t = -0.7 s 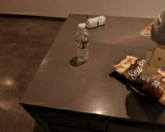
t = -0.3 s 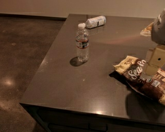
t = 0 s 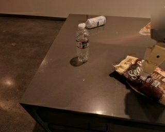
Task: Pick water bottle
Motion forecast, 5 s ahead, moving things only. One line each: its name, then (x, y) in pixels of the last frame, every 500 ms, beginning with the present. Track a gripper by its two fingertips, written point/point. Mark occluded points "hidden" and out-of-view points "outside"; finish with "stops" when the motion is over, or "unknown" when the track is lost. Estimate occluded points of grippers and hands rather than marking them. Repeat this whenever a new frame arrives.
clear water bottle with red-trimmed label: (82, 43) (82, 43) (82, 43) (82, 43) (82, 43) (82, 43) (82, 43) (82, 43) (82, 43) (83, 42) (86, 38)
robot gripper with yellow fingers: (144, 75)/(141, 32) (129, 64)/(132, 28) (116, 56)/(123, 25) (106, 51)/(114, 22) (98, 50)/(107, 22) (90, 49)/(101, 23) (84, 49)/(95, 24) (79, 49)/(91, 26) (77, 48)/(86, 31) (78, 44)/(84, 34) (82, 38)/(87, 29)

